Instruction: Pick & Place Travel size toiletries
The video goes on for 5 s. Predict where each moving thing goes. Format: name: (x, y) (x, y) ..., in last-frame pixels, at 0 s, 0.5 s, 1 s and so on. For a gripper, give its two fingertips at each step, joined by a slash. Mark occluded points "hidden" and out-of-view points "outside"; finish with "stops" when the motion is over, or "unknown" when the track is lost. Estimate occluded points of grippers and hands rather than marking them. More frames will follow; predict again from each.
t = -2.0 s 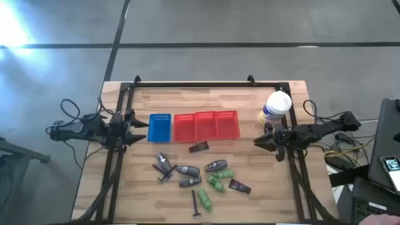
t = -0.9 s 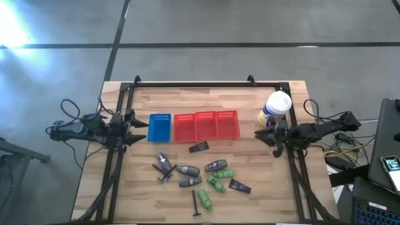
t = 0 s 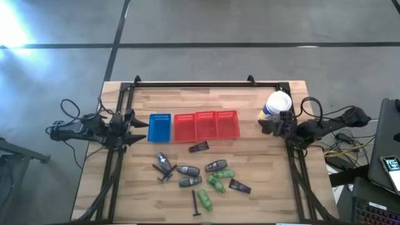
black tube: (240, 186) (240, 186) (240, 186) (240, 186) hidden (243, 162) hidden hidden hidden hidden hidden
robot's left gripper: (150, 126)/(148, 136) (150, 125)/(148, 136) (150, 126)/(148, 136) (150, 126)/(148, 136) (150, 126)/(149, 136) (149, 123)/(148, 132) (150, 124)/(147, 130) (149, 119)/(147, 122) (158, 140)/(157, 144) (157, 156)/(151, 165) (167, 159)/(159, 165)
robot's right gripper: (261, 122)/(257, 122) (254, 173)/(256, 171) (253, 194)/(253, 186) (246, 195)/(248, 183) (245, 191)/(246, 183) (247, 169)/(250, 165) (227, 129)/(231, 129) (221, 128)/(229, 126) (230, 129)/(240, 121) (237, 137)/(246, 125) (238, 140)/(245, 128)

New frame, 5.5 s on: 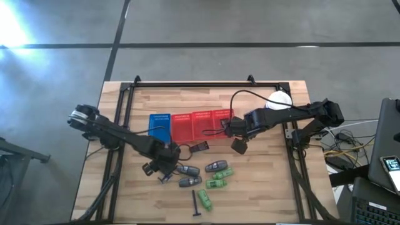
gray bottle: (216, 166) (216, 166) (216, 166) (216, 166) (216, 166) (216, 166) (216, 166) (216, 166) (215, 166) (202, 151) (199, 151)
green bottle: (223, 174) (223, 174) (223, 174) (223, 174) (223, 174) (223, 174) (223, 174) (223, 174) (230, 184) stops
robot's left gripper: (172, 163)/(164, 168) (171, 162)/(164, 168) (170, 159)/(164, 165) (162, 124)/(168, 128) (156, 121)/(164, 122) (170, 117)/(178, 126) (172, 138)/(173, 152) (166, 143)/(165, 158) (156, 136)/(157, 150) (175, 141)/(172, 157) (192, 141)/(189, 155)
robot's right gripper: (238, 142)/(245, 129) (238, 141)/(245, 128) (238, 140)/(244, 127) (239, 132)/(248, 121) (238, 130)/(247, 120) (239, 134)/(247, 121) (231, 164)/(228, 151) (219, 171)/(217, 160) (219, 170)/(217, 161) (205, 160)/(206, 154) (201, 158)/(202, 153)

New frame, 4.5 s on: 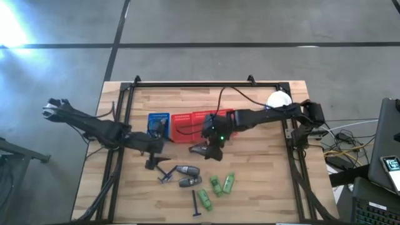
red basket: (182, 128) (182, 128) (182, 128) (182, 128) (179, 120) (179, 106) (179, 106) (179, 106) (179, 106) (179, 106) (180, 110)
gray bottle: (202, 151) (199, 151) (197, 150) (196, 148) (188, 147) (171, 164) (171, 161) hidden hidden (170, 161) (170, 161)
robot's left gripper: (175, 141)/(172, 157) (192, 141)/(189, 155) (198, 147)/(196, 153) (193, 143)/(192, 147) (182, 141)/(182, 141) (177, 155)/(174, 160) (174, 157)/(168, 166) (175, 158)/(170, 168) (173, 146)/(172, 156) (178, 112)/(179, 121) (184, 117)/(183, 124)
robot's right gripper: (205, 160)/(206, 154) (201, 158)/(202, 153) (199, 157)/(200, 152) (199, 157)/(200, 151) (201, 149)/(203, 139) (207, 151)/(210, 141) (207, 150)/(210, 140) (207, 150)/(210, 140) (210, 149)/(213, 139) (212, 146)/(215, 134) (218, 139)/(223, 128)

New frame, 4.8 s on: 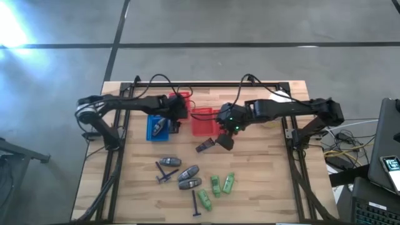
red basket: (179, 106) (180, 115) (181, 122) stops
gray bottle: (170, 161) (170, 161) (170, 161) hidden hidden hidden (157, 125) (159, 126) (160, 128) stops
robot's left gripper: (183, 115)/(183, 123) (184, 127)/(184, 132) (181, 129)/(181, 134) (174, 152)/(171, 161) (177, 158)/(175, 170) (174, 157)/(174, 165) (155, 119)/(162, 120) (155, 122)/(164, 123) (174, 136)/(175, 145) (176, 153)/(175, 163) (190, 156)/(191, 166)
robot's right gripper: (215, 141)/(220, 129) (220, 138)/(224, 127) (221, 140)/(225, 128) (221, 140)/(225, 128) (221, 141)/(225, 128) (222, 141)/(225, 129) (221, 140)/(225, 128) (221, 140)/(225, 127) (223, 142)/(225, 129) (222, 160)/(220, 146) (230, 162)/(229, 147)

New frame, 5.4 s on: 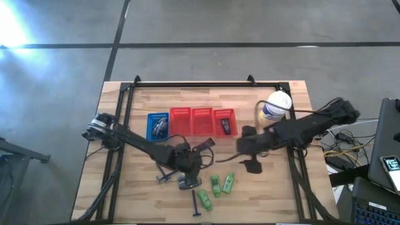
gray bottle: (189, 173) (183, 176) (182, 176) (181, 176) (181, 175) (168, 148) (157, 127) stops
robot's left gripper: (196, 161)/(198, 171) (189, 160)/(194, 171) (183, 161)/(192, 174) (180, 167)/(188, 180) (184, 168)/(187, 176) (174, 137)/(181, 143) (155, 119)/(163, 121) (149, 120)/(161, 122) (162, 120)/(173, 129) (183, 158)/(188, 171) (191, 179)/(196, 193)
robot's right gripper: (240, 163)/(238, 147) (253, 159)/(253, 144) stops

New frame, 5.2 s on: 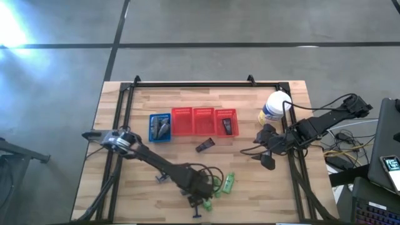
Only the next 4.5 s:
gray bottle: (191, 186) hidden hidden hidden (161, 128) (161, 124) stops
robot's left gripper: (190, 181)/(195, 195) (186, 179)/(189, 188) (188, 173)/(191, 182) (166, 124)/(173, 128) (160, 124)/(167, 126) (158, 120)/(168, 123) (172, 158)/(177, 169) (181, 176)/(182, 188) (165, 152)/(164, 162) (156, 142)/(154, 153)
robot's right gripper: (252, 158)/(254, 143) (252, 158)/(254, 143) (251, 158)/(253, 144) (249, 156)/(252, 143) (249, 155)/(252, 143) (249, 156)/(252, 142) (249, 156)/(252, 143) (251, 170)/(253, 156) (238, 173)/(251, 168) (222, 182)/(237, 181)

